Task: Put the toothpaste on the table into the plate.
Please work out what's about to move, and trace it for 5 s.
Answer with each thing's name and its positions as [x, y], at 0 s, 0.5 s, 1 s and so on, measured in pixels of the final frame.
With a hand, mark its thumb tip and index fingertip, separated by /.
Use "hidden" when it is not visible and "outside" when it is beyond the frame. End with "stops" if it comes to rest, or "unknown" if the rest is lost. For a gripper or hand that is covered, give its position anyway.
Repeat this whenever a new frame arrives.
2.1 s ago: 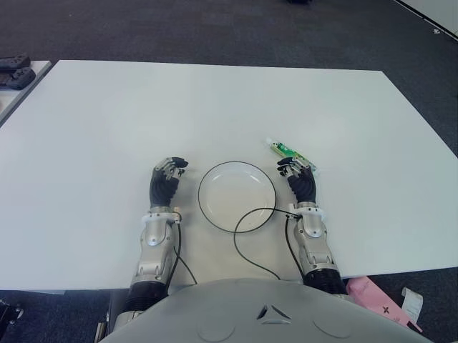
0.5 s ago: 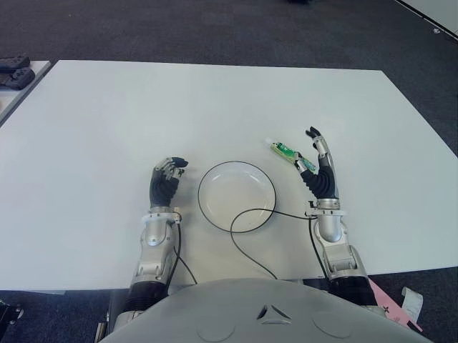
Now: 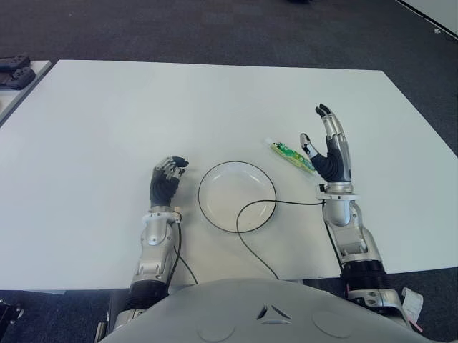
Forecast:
right robot hand: [303, 134]/[320, 104] [313, 119]/[322, 96] [302, 123]/[307, 105] [291, 128]/[293, 113] [286, 136]/[287, 124] [282, 144]/[285, 131] [284, 160]/[286, 146] [285, 170]/[288, 154] [284, 170]/[288, 153] [283, 170]/[288, 152] [285, 166]/[290, 146]

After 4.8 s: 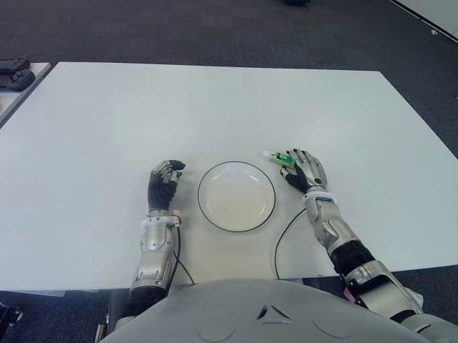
green toothpaste tube: [293, 164] [299, 158] [303, 158] [306, 160] [304, 162] [301, 165] [299, 169] [302, 157] [301, 151] [297, 149] [276, 153]
left robot hand: [180, 174]/[185, 166] [178, 174]/[183, 167] [177, 175]/[181, 168] [176, 175]/[180, 169] [174, 175]/[178, 169] stops
right robot hand: [282, 170]/[288, 152] [289, 159]/[294, 139] [294, 154]/[297, 139] [300, 151]/[299, 142] [300, 151]/[296, 145] [299, 154]/[294, 149] [300, 156]/[293, 151] [305, 146]/[297, 141] [306, 140]/[296, 133] [301, 136]/[291, 129] [280, 139]/[269, 132]

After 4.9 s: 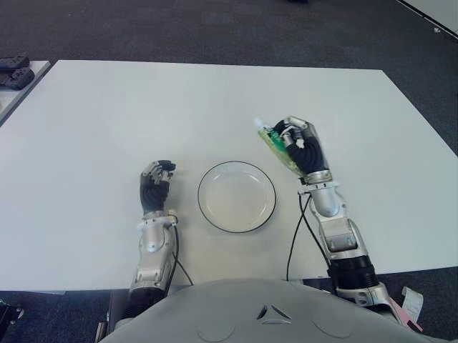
green toothpaste tube: [281, 149] [259, 170] [246, 185] [242, 191] stops
right robot hand: [285, 136]/[274, 129] [260, 151]/[249, 145] [243, 161]/[233, 157] [236, 169]/[226, 165] [231, 177]/[221, 161] [223, 192]/[223, 149] [228, 186]/[233, 140] [238, 177]/[247, 137] [248, 168]/[260, 135] [260, 161]/[273, 137] [268, 161]/[283, 142]

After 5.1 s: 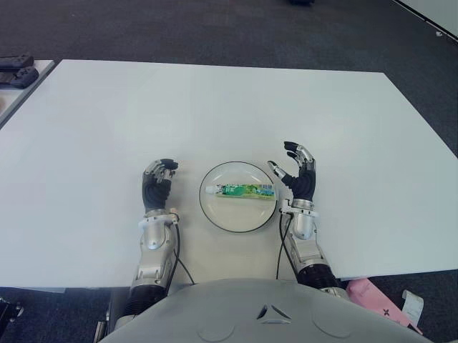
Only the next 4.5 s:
right robot hand: [269, 161]/[284, 143] [269, 169]/[283, 154] [270, 171]/[284, 158] [277, 168]/[289, 157] [282, 168]/[294, 158] [287, 169]/[296, 161] [298, 171]/[296, 164] [292, 174]/[290, 167] [290, 177]/[286, 170] [289, 178]/[286, 172]

